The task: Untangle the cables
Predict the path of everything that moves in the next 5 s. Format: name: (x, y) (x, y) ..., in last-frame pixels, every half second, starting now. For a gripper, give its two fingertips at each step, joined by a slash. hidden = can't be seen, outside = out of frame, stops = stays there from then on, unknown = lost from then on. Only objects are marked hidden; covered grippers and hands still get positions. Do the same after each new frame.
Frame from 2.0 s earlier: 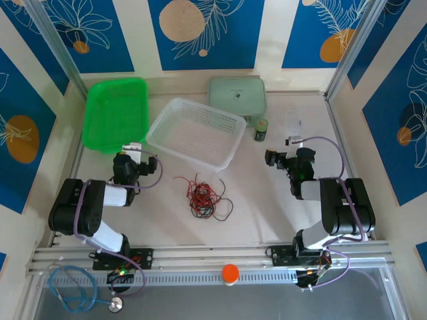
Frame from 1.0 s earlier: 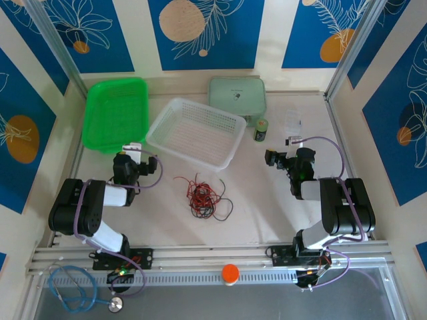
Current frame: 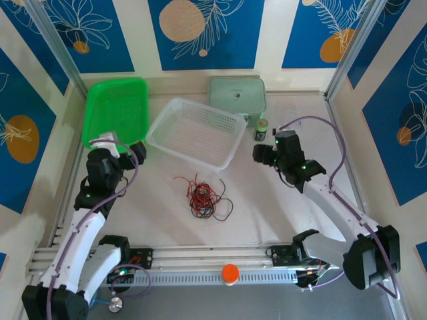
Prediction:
red cable: (202, 195) (202, 195) (202, 195) (204, 200) (204, 201) (209, 198) (226, 195) (228, 195) (217, 194) stops
black cable: (207, 203) (207, 203) (207, 203) (211, 208) (211, 209) (214, 207) (224, 205) (226, 205) (213, 201) stops
robot's left gripper: (115, 149)/(139, 143) (169, 191)/(188, 190) (188, 198)/(197, 199) (199, 197)/(199, 197) (199, 196)/(199, 196) (190, 195)/(194, 195) (186, 199)/(201, 201) (210, 201)/(220, 203) (194, 190)/(194, 190) (172, 188)/(181, 189) (175, 191)/(188, 193)
robot's right gripper: (260, 149)/(278, 151) (222, 193)/(235, 194) (207, 199)/(219, 201) (205, 198)/(218, 200) (212, 199)/(218, 200) (234, 197)/(234, 198) (251, 200)/(251, 200) (249, 199)/(250, 199) (262, 196)/(262, 196) (272, 202)/(272, 202) (246, 197)/(260, 201)

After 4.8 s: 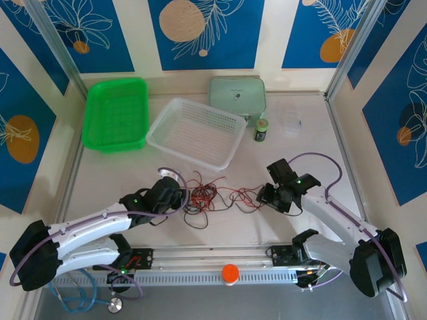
red cable: (216, 195) (218, 197) (218, 198) (218, 198) (215, 196) (216, 197) (224, 195) (229, 192) (232, 190) (232, 188) (232, 193)
black cable: (211, 202) (211, 203) (211, 203) (212, 203) (211, 202) (213, 202) (223, 200) (227, 197) (230, 194) (231, 192) (229, 195)
robot's left gripper: (173, 190)/(186, 192) (178, 191)/(191, 193) (177, 202)/(190, 203) (177, 201)/(192, 202) (187, 198)/(188, 198) (192, 191)/(193, 191) (206, 187)/(206, 188) (212, 185)/(213, 185) (217, 182)/(218, 183) (205, 178)/(206, 178) (192, 183)/(192, 184)
robot's right gripper: (262, 200)/(272, 205) (222, 195)/(238, 197) (210, 192)/(225, 193) (218, 199)/(232, 195) (211, 200)/(221, 190) (214, 193)/(226, 188) (229, 184)/(238, 181) (228, 186)/(234, 182) (227, 184)/(230, 181) (236, 176)/(236, 175) (253, 180)/(253, 180)

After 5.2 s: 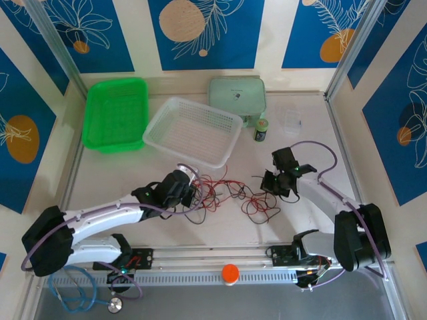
red cable: (233, 196) (233, 198) (232, 200) (232, 201) (232, 201) (233, 200) (228, 199) stops
robot's left gripper: (192, 186)/(193, 186) (197, 192)/(199, 192) (193, 185)/(209, 194) (181, 209)/(200, 209) (183, 211)/(194, 211) (193, 198)/(193, 198) (191, 182)/(191, 182) (184, 181)/(184, 181) (174, 182)/(174, 182) (179, 187)/(186, 189) (176, 197)/(194, 201)
robot's right gripper: (266, 188)/(267, 188) (276, 185)/(284, 189) (254, 189)/(268, 193) (240, 184)/(255, 186) (239, 184)/(253, 185) (231, 190)/(246, 195) (220, 189)/(235, 189) (228, 193)/(234, 194) (256, 185)/(256, 185) (255, 183)/(263, 184) (228, 187)/(243, 186)

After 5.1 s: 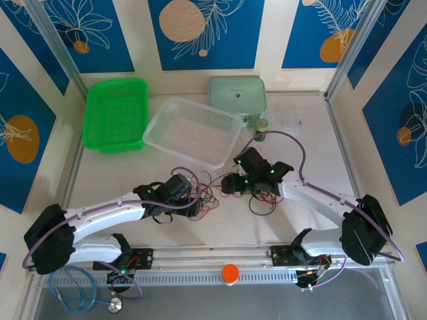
red cable: (228, 197) (228, 196) (227, 195) (210, 191) (207, 189) (207, 187) (207, 186) (207, 186) (208, 186) stops
black cable: (226, 195) (228, 194) (227, 193) (211, 189) (209, 187) (210, 186) (210, 186) (211, 186) (215, 185) (223, 185) (222, 185)
robot's left gripper: (177, 202)/(195, 206) (191, 200)/(207, 201) (190, 196)/(190, 196) (159, 184)/(159, 184) (156, 174)/(175, 178) (193, 183)/(208, 189) (197, 190)/(204, 194) (194, 195)/(194, 195) (186, 198)/(187, 198) (180, 199)/(180, 199) (169, 197)/(170, 197)
robot's right gripper: (226, 187)/(241, 187) (223, 189)/(237, 189) (223, 191)/(237, 190) (224, 190)/(238, 190) (235, 184)/(247, 187) (228, 183)/(237, 191) (227, 180)/(233, 186) (240, 177)/(240, 177) (265, 173)/(266, 173) (290, 176)/(290, 176) (285, 179)/(287, 181)

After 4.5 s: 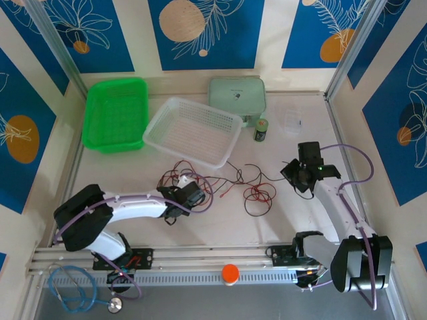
black cable: (223, 185) (222, 185) (220, 185) (219, 184) (216, 183) (213, 183) (214, 183) stops
robot's left gripper: (180, 199)/(180, 199) (169, 196)/(170, 196) (183, 180)/(186, 181) (189, 180)/(192, 181) (189, 181)/(194, 183) (207, 188)/(220, 199) (217, 176)/(229, 188) (231, 184)/(237, 193) (236, 186)/(241, 195) (233, 182)/(233, 182) (221, 176)/(224, 180)
robot's right gripper: (290, 176)/(290, 176) (285, 179)/(287, 181) (269, 179)/(281, 187) (263, 204)/(274, 210) (260, 201)/(260, 202) (245, 191)/(245, 191) (250, 189)/(250, 189) (249, 194)/(249, 194) (249, 192)/(250, 192) (253, 191)/(254, 191) (260, 190)/(260, 190)

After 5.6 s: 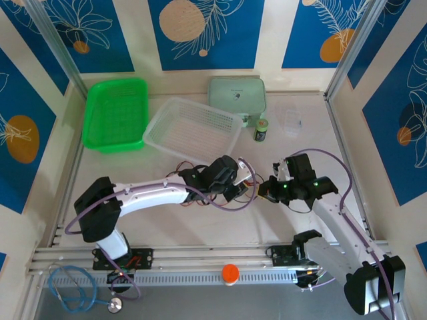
robot's left gripper: (240, 179)/(245, 185) (239, 182)/(244, 190) (241, 184)/(241, 184) (230, 172)/(230, 172) (220, 175)/(220, 175) (216, 166)/(216, 166) (224, 160)/(224, 160) (228, 147)/(228, 147) (218, 138)/(218, 138) stops
robot's right gripper: (258, 193)/(259, 193) (258, 194)/(258, 194) (259, 194)/(259, 194) (269, 192)/(269, 192) (263, 189)/(263, 189) (261, 183)/(271, 194) (242, 193)/(254, 200) (235, 184)/(248, 183) (256, 177)/(269, 177) (239, 160)/(247, 172) (233, 148)/(238, 163)

